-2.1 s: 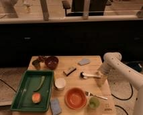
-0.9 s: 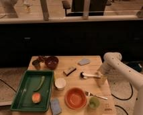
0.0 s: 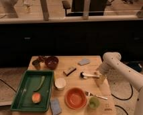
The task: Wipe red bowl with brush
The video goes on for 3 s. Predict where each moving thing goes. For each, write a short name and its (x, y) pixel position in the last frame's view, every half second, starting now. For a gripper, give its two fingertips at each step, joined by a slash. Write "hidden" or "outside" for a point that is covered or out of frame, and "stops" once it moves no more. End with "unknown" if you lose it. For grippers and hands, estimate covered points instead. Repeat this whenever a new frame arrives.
white dish brush with black bristles: (93, 76) (93, 76) (93, 75) (94, 75) (95, 74) (95, 74) (96, 73)
robot's right gripper: (100, 84)/(96, 72) (97, 83)/(93, 71) (94, 81)/(92, 75) (93, 78)/(92, 77) (93, 78)/(93, 77) (94, 77)/(94, 76) (97, 75)/(97, 75)

